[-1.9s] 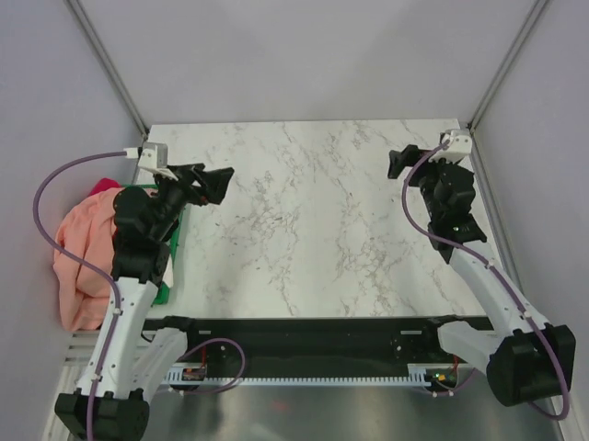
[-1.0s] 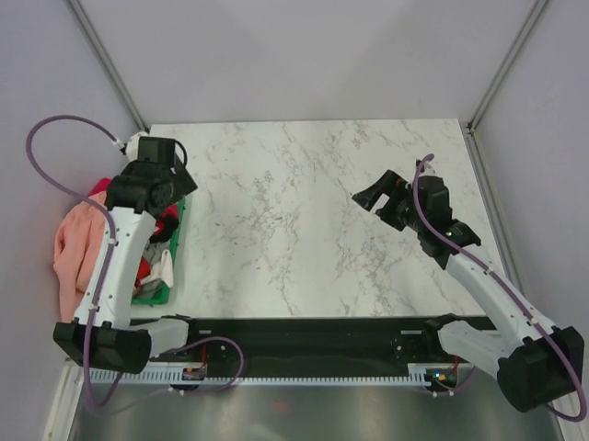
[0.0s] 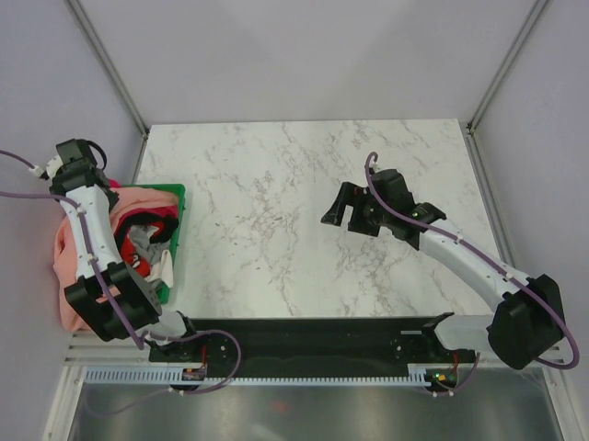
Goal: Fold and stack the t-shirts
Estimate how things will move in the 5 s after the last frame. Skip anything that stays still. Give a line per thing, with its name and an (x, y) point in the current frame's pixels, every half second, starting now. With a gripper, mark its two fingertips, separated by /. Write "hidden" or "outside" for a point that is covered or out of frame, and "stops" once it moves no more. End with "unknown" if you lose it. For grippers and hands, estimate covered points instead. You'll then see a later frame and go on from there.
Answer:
salmon pink t-shirt: (97, 248) (99, 235) (271, 138) (323, 213) (324, 242) (323, 242) (322, 242) (336, 226) (345, 239) (355, 229) (345, 169)
robot's left gripper: (99, 219)/(106, 211) (104, 200)/(104, 200) (266, 67)/(266, 67) (284, 161)/(300, 163) (256, 247)/(281, 248) (244, 275)/(266, 272) (242, 281)/(263, 277) (247, 276)/(268, 273) (292, 280)/(313, 280) (318, 247)/(318, 247) (270, 128)/(271, 128)
robot's right gripper: (323, 220)/(348, 228) (324, 221)/(350, 227) (340, 187)/(367, 194) (393, 179)/(425, 194) (348, 232)/(375, 238) (304, 253)/(329, 254) (315, 251)/(316, 251) (381, 163)/(381, 163) (402, 206)/(402, 206) (407, 204)/(407, 204) (454, 136)/(454, 136)

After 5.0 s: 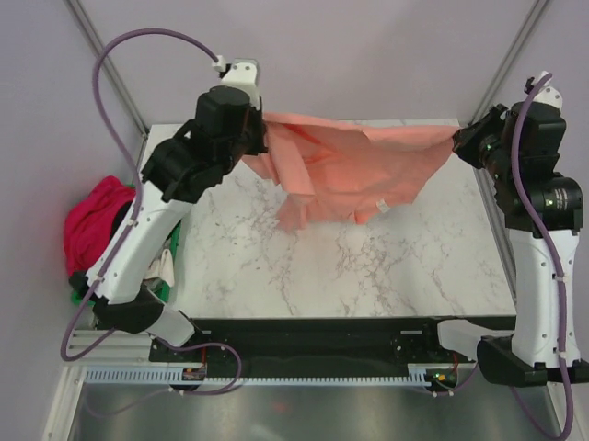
salmon pink t-shirt: (344, 164) (354, 223) (350, 229) (350, 229) (350, 229) (341, 231) (317, 210) (357, 230) (358, 240) (351, 228) (356, 224)
robot's left gripper: (261, 128)/(266, 129) (228, 217)/(258, 223) (242, 228)/(262, 225) (258, 235)/(270, 232) (263, 237)/(268, 235) (254, 224)/(254, 224) (227, 171)/(227, 171) (141, 147)/(141, 147) (195, 104)/(195, 104) (212, 187)/(238, 179) (242, 209)/(269, 203)
robot's right gripper: (456, 134)/(456, 134) (438, 187)/(438, 187) (421, 201)/(421, 201) (413, 202)/(413, 202) (412, 202)/(412, 202) (412, 202)/(412, 202) (435, 156)/(435, 156) outside (490, 85)/(490, 85) (384, 147)/(410, 159) (392, 168)/(417, 181)

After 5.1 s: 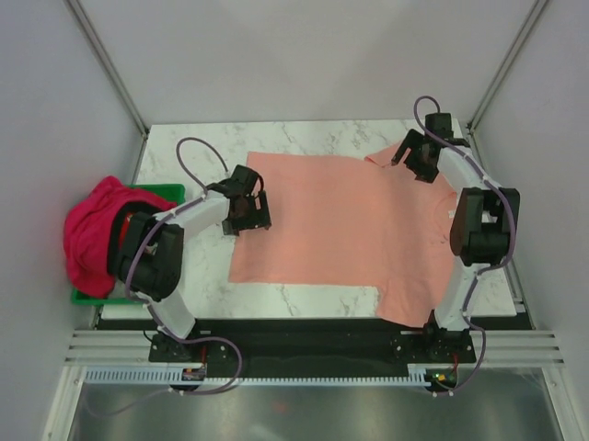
salmon pink t-shirt: (356, 223) (356, 223) (355, 222) (355, 220) (353, 214) (342, 187) stops
robot's left gripper: (240, 232)/(266, 227) (239, 241)/(263, 234) (239, 241)/(263, 233) (238, 241)/(262, 234) (251, 223)/(274, 215) (239, 194)/(260, 183) (220, 203)/(245, 190) (223, 249)/(246, 236) (224, 249)/(246, 236) (223, 245)/(243, 233) (236, 228)/(236, 228)
robot's right gripper: (394, 164)/(416, 177) (385, 142)/(400, 154) (371, 110)/(381, 127) (396, 142)/(420, 157) (391, 183)/(416, 195) (378, 146)/(400, 157) (403, 152)/(431, 167) (405, 263)/(423, 281) (410, 267)/(421, 280) (414, 274)/(414, 274) (415, 275)/(415, 275)

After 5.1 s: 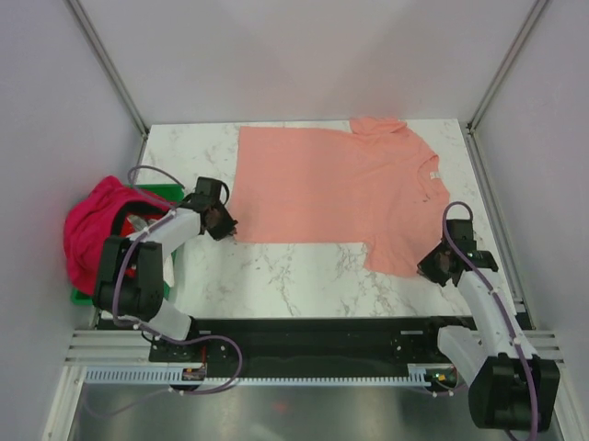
salmon pink t-shirt: (341, 190) (340, 187) (340, 179) (339, 177) (339, 177) (338, 177) (335, 182) (329, 207) (330, 212) (330, 216) (327, 235)
robot's left gripper: (234, 232)/(234, 232) (229, 222)/(229, 222) (229, 202)/(229, 202) (222, 204)/(241, 190) (212, 217)/(234, 202) (220, 231)/(236, 219) (234, 201)/(234, 201) (217, 234)/(217, 234) (217, 255)/(217, 255) (211, 275)/(211, 275) (204, 287)/(219, 262)
robot's right gripper: (419, 272)/(419, 272) (434, 234)/(434, 234) (428, 178)/(428, 178) (403, 152)/(424, 165) (427, 206)/(450, 226) (421, 211)/(434, 224) (427, 206)/(427, 206) (429, 238)/(429, 238) (434, 238)/(434, 238) (428, 264)/(428, 264) (432, 250)/(448, 278)

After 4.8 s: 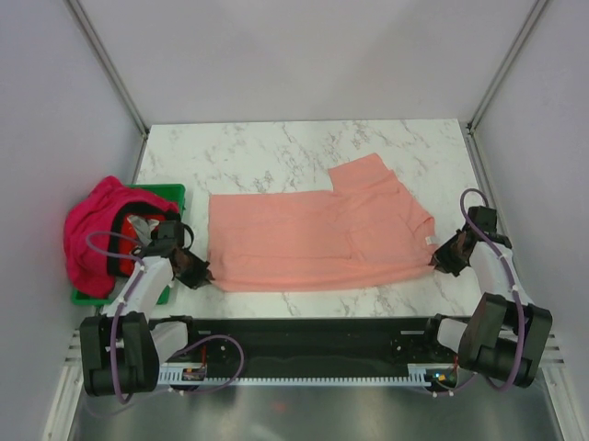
robot's left gripper: (211, 279)/(211, 279) (193, 250)/(210, 227) (192, 246)/(214, 231) (196, 244)/(218, 231) (194, 228)/(214, 216) (202, 200)/(218, 191) (206, 198)/(216, 192) (209, 198)/(219, 192) (216, 196)/(216, 196) (216, 206)/(216, 206) (213, 212)/(213, 212)
robot's right gripper: (431, 264)/(433, 266) (438, 214)/(452, 242) (372, 134)/(394, 144) (365, 149)/(382, 153) (370, 155)/(370, 155) (367, 162)/(367, 162) (367, 164)/(367, 164) (368, 166)/(368, 166) (367, 166)/(367, 166) (378, 177)/(378, 177) (393, 200)/(393, 200)

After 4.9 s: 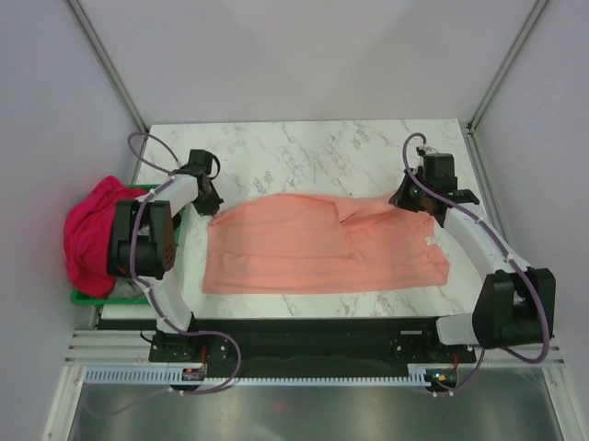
salmon pink t-shirt: (327, 245) (326, 250) (325, 253) (324, 255) (324, 255) (324, 255) (324, 255) (324, 255) (324, 255) (318, 249) (312, 233)
robot's left gripper: (214, 213)/(214, 213) (208, 209)/(208, 209) (204, 211)/(205, 211) (173, 217)/(197, 203) (195, 214)/(219, 206) (194, 212)/(218, 204) (194, 211)/(217, 203) (193, 211)/(217, 203) (205, 209)/(227, 204) (253, 231)/(272, 231) (279, 257)/(297, 251)
robot's right gripper: (392, 201)/(392, 201) (403, 211)/(403, 211) (413, 234)/(413, 234) (410, 230)/(433, 248) (369, 232)/(393, 243) (344, 249)/(367, 255) (362, 230)/(387, 238) (356, 251)/(380, 259) (345, 269)/(370, 275) (364, 247)/(390, 258) (329, 169)/(352, 176)

